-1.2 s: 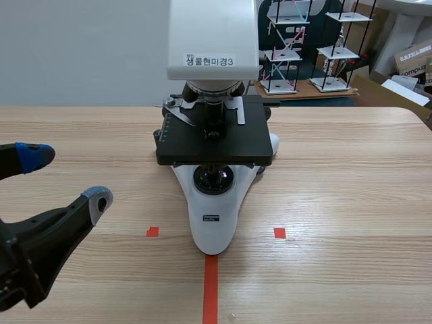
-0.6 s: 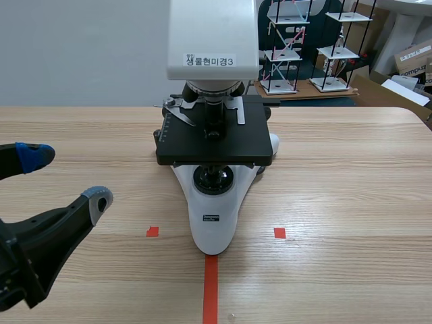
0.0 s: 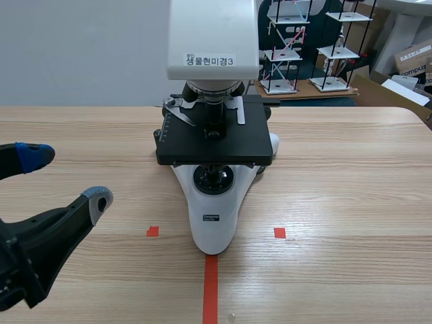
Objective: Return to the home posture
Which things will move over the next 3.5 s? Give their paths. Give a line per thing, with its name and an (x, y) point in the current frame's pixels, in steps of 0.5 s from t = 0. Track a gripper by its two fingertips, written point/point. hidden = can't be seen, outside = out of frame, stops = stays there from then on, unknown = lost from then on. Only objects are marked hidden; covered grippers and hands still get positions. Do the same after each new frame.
robot's right gripper: outside (342, 98)/(407, 65) (337, 204)/(400, 170) (347, 181)/(420, 146) stops

